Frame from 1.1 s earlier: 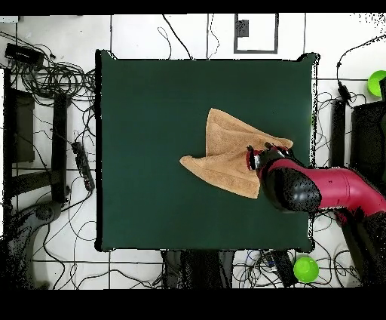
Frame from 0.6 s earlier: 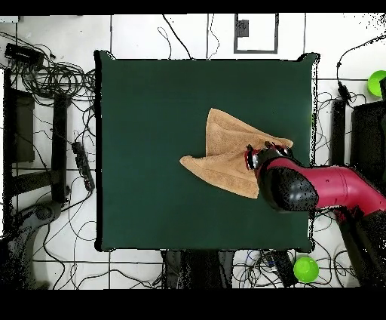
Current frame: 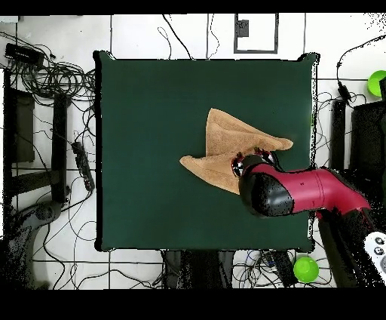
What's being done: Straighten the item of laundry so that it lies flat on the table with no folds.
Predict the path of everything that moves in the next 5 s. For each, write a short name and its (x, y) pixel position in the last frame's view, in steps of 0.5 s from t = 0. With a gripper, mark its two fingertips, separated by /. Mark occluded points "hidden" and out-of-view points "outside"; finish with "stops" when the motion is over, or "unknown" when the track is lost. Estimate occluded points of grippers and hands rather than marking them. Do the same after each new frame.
tan towel: (234, 155) (234, 155) (234, 155) (234, 155) (234, 155) (234, 155) (234, 155) (234, 155) (234, 155) (234, 155) (236, 163)
red robot gripper: (239, 153)/(256, 149) (235, 163)/(252, 159) (232, 173)/(249, 170) (230, 184)/(245, 181) (229, 184)/(244, 181) (229, 184)/(244, 181) (229, 184)/(244, 181) (229, 183)/(244, 181) (233, 183)/(240, 182) (234, 183)/(240, 182) (238, 203)/(243, 203)

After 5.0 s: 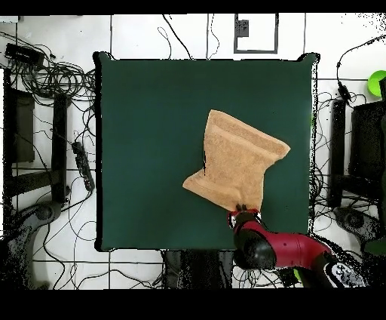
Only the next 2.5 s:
tan towel: (236, 164) (237, 180) stops
red robot gripper: (238, 205)/(244, 205) (242, 223)/(247, 223) (243, 227)/(251, 226) (237, 225)/(253, 224) (231, 222)/(247, 221) (216, 220)/(232, 217)

